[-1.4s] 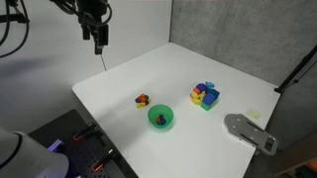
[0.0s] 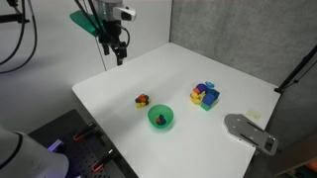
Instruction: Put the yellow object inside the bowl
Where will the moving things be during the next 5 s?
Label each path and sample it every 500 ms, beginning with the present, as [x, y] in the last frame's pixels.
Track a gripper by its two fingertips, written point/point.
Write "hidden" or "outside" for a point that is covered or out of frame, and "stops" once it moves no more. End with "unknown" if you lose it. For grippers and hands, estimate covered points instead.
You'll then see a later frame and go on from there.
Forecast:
gripper: [119, 65]/[107, 56] [127, 80]/[115, 72] [132, 95]/[121, 87] [134, 104]/[125, 97] [133, 106]/[125, 98] [135, 108]/[126, 101] [137, 111]/[130, 103] [138, 111]/[132, 104] [142, 110]/[136, 103] [144, 111]/[139, 103] [142, 113]/[137, 104]

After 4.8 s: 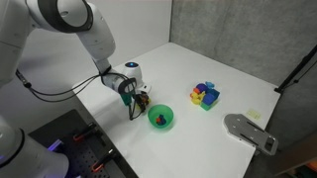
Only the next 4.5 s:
small yellow block: [139, 106] [138, 106] [138, 105] [142, 105] [148, 105] [153, 106] [159, 116] [163, 123] stops
gripper: [143, 112]/[138, 104] [141, 111]/[137, 104] [140, 108]/[139, 104] [142, 103]/[140, 100] [147, 99]/[145, 96] [157, 108]/[156, 105] [166, 117]/[162, 110] [161, 112]/[155, 101] [151, 97]/[141, 87] [145, 79]/[132, 70]

